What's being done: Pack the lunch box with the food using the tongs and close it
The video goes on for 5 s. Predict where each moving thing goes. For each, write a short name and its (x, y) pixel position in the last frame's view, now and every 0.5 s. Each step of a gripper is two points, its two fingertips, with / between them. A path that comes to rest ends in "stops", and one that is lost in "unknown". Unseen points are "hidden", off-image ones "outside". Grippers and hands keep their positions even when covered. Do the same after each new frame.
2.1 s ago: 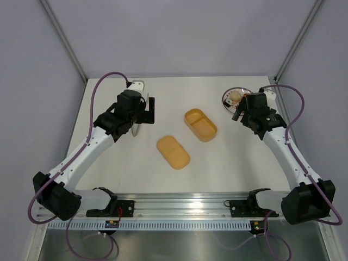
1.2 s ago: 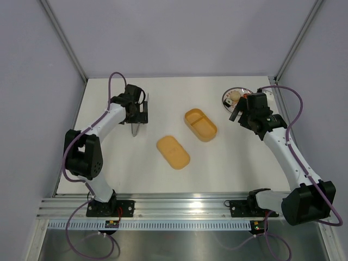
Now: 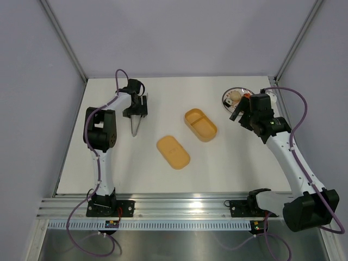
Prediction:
metal tongs: (136, 113) (148, 114) (176, 117) (216, 131) (231, 144) (234, 149) (235, 149) (235, 149) (236, 148) stops
robot's left gripper: (130, 117)/(143, 116) (136, 117)/(139, 116) (176, 118)/(179, 119) (219, 138)/(221, 140) (222, 143)/(234, 150) (224, 135)/(237, 143) (181, 113)/(196, 117) (172, 120)/(187, 125) (167, 121)/(183, 126) stops
robot's right gripper: (234, 116)/(251, 125) (235, 117)/(252, 127) (245, 122)/(263, 132) (269, 120)/(285, 136) (272, 127)/(288, 144) (271, 131)/(286, 148) (243, 149)/(254, 163) (231, 141)/(241, 151) (229, 142)/(236, 146) (230, 137)/(231, 137) (227, 135)/(236, 136)

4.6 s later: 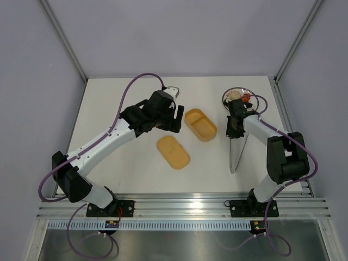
metal tongs: (238, 147) (239, 147) (239, 147) (239, 147) (236, 144) (229, 141) (226, 141) stops
robot's right gripper: (231, 137)/(231, 137) (224, 134)/(240, 135) (231, 139)/(247, 149) (228, 155)/(244, 164) (224, 146)/(239, 151) (224, 146)/(233, 148) (217, 147)/(233, 148) (217, 143)/(233, 147) (218, 142)/(231, 147) stops

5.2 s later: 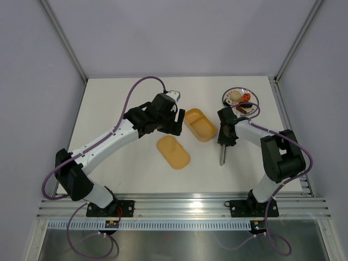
metal tongs: (224, 140) (232, 125) (239, 110) (243, 108) (245, 106) (244, 106) (243, 105) (246, 109) (247, 110) stops
robot's left gripper: (165, 126)/(181, 130) (160, 122)/(176, 126) (159, 122)/(175, 125) (158, 123)/(174, 126) stops
robot's right gripper: (221, 144)/(227, 145) (226, 130)/(232, 131) (234, 117)/(240, 118) (240, 111)/(246, 112) (243, 108)/(250, 110) (242, 107)/(249, 109) (240, 108)/(248, 109) (245, 114)/(252, 115) (243, 113)/(252, 115) (239, 114)/(247, 116) (239, 114)/(246, 116)

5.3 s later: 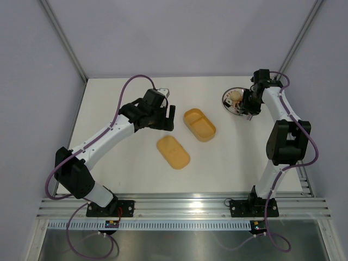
metal tongs: (245, 111) (245, 112) (245, 109) (246, 106) (248, 104) (251, 103) (253, 104) (254, 106) (244, 108) (228, 110) (214, 112)
orange lunch box: (200, 125) (200, 125) (200, 125) (200, 125) (200, 125) (201, 125) (205, 122) (210, 119) stops
brown sausage piece: (240, 109) (240, 109) (240, 106) (240, 101) (242, 97) (245, 94) (247, 94) (247, 97) (237, 99) (220, 102) (208, 105)
robot's left gripper: (157, 125)/(173, 127) (161, 135)/(176, 137) (165, 138)/(180, 140) (169, 138)/(183, 140) (179, 136)/(193, 137) (187, 132)/(200, 134) (197, 128)/(209, 130) (204, 123)/(216, 125) (190, 119)/(203, 123) (167, 116)/(182, 118) (160, 118)/(175, 119)
robot's right gripper: (240, 114)/(247, 115) (241, 114)/(245, 115) (240, 110)/(244, 111) (241, 107)/(245, 108) (244, 104)/(249, 105) (248, 104)/(253, 105) (250, 105)/(255, 106) (250, 108)/(255, 109) (243, 108)/(248, 110) (219, 112)/(223, 112) (212, 114)/(216, 115)

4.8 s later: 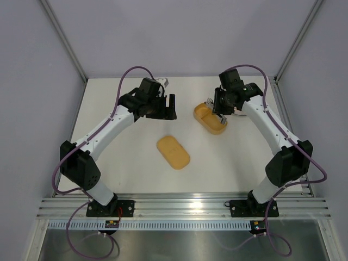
metal tongs: (216, 111) (210, 114) (209, 115) (207, 115) (205, 114) (211, 111) (235, 103) (244, 106) (247, 107) (252, 107) (249, 112)
brown sausage piece: (209, 104) (206, 108) hidden hidden (202, 113) stops
robot's left gripper: (161, 116)/(176, 117) (159, 119)/(174, 120) (159, 119)/(174, 120) (157, 121)/(172, 122) (156, 122)/(171, 123) stops
robot's right gripper: (213, 113)/(218, 114) (208, 116)/(213, 117) (205, 116)/(210, 116) (204, 116)/(208, 117) (200, 115)/(208, 116) (205, 110)/(212, 111) (234, 101)/(241, 103) (239, 106)/(245, 108) (241, 110)/(248, 112) (251, 108)/(257, 110) (246, 113)/(251, 115)

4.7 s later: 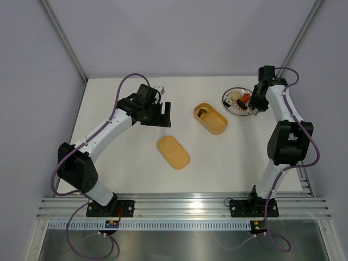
metal tongs: (253, 107) (248, 113) (251, 109) (250, 106) (248, 107) (246, 108) (246, 109) (244, 107) (216, 110) (212, 112) (208, 112)
black spiky food piece: (242, 104) (240, 104) (240, 104) (240, 104) (240, 104) (241, 104) (240, 105) (238, 99) (212, 102) (209, 104) (207, 106)
robot's right gripper: (251, 110)/(257, 111) (244, 116)/(249, 118) (245, 109)/(252, 112) (244, 107)/(252, 109) (242, 109)/(250, 111) (241, 110)/(248, 112) (241, 112)/(246, 114) (238, 109)/(243, 111) (212, 112)/(216, 114) (206, 113)/(210, 115) (204, 111)/(210, 115)

